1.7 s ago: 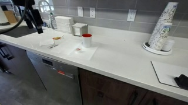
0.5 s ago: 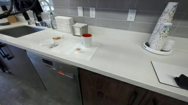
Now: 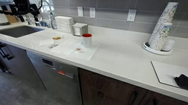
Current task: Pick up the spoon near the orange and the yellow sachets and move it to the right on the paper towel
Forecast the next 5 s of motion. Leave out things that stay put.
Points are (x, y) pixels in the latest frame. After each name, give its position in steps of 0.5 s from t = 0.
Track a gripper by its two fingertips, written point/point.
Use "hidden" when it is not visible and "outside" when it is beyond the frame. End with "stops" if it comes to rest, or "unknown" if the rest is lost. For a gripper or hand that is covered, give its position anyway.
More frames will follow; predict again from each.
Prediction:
gripper: (38, 22)/(25, 22) (43, 23)/(31, 25) (43, 22)/(31, 24) (51, 22)/(41, 23) (59, 27)/(50, 27) (62, 32)/(54, 31) (63, 32)/(55, 32) (63, 33)/(56, 33) (65, 35)/(58, 34) (65, 36)/(61, 36) (64, 36)/(62, 36)

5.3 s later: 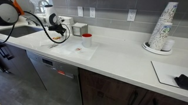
white plastic spoon: (61, 38) (61, 37) (60, 35) (61, 35) (63, 35) (68, 37) (71, 40) (73, 43) (74, 46) (74, 46) (73, 47)
gripper: (63, 36)/(63, 36) (63, 35)/(63, 35) (63, 32)/(63, 32) (65, 33)/(65, 33) (67, 32)/(66, 32) (73, 35)/(73, 35) (74, 38)/(74, 38) (77, 40)/(77, 40) (79, 43)/(79, 43) (76, 40)/(73, 40) (65, 36)/(59, 34)

